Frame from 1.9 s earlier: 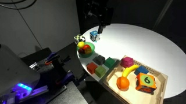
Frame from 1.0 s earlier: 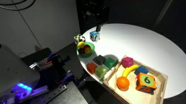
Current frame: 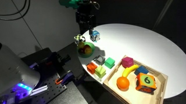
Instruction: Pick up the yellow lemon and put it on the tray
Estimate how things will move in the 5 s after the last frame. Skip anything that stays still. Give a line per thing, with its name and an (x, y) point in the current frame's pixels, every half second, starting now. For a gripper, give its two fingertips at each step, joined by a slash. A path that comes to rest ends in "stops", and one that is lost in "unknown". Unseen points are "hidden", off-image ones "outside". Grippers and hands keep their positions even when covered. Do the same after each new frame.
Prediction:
yellow lemon: (81, 45) (81, 45) (81, 45) (81, 45) (81, 45) (81, 45) (82, 46) (83, 45) (85, 42) (87, 40) (93, 38)
gripper: (90, 35)/(82, 31) (89, 37)/(81, 33) (86, 38)/(80, 34) (84, 43)/(79, 39) (85, 45)/(79, 42) (85, 46)/(79, 43) (84, 47)/(79, 45) (84, 47)/(81, 45) (85, 46)/(81, 44) (87, 41)/(84, 39) (92, 39)/(90, 36)

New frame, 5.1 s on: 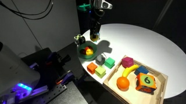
yellow lemon: (94, 38) (103, 39) (111, 41) (118, 45) (123, 52) (124, 57) (125, 62) (124, 67) (122, 69) (121, 71) (120, 72)
gripper: (94, 38)/(92, 36) (102, 39)/(100, 36) (110, 41)/(108, 37) (118, 47)/(116, 42) (122, 55)/(120, 49) (124, 60)/(122, 54) (124, 64)/(122, 59) (125, 66)/(123, 59) (126, 65)/(122, 56) (124, 55)/(119, 48) (120, 48)/(114, 42)

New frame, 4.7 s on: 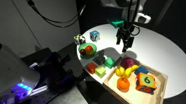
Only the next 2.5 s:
gripper: (123, 52)/(118, 45) (119, 46)/(112, 41) (111, 44)/(103, 39) (104, 41)/(96, 36) (99, 37)/(91, 32) (95, 31)/(87, 27)

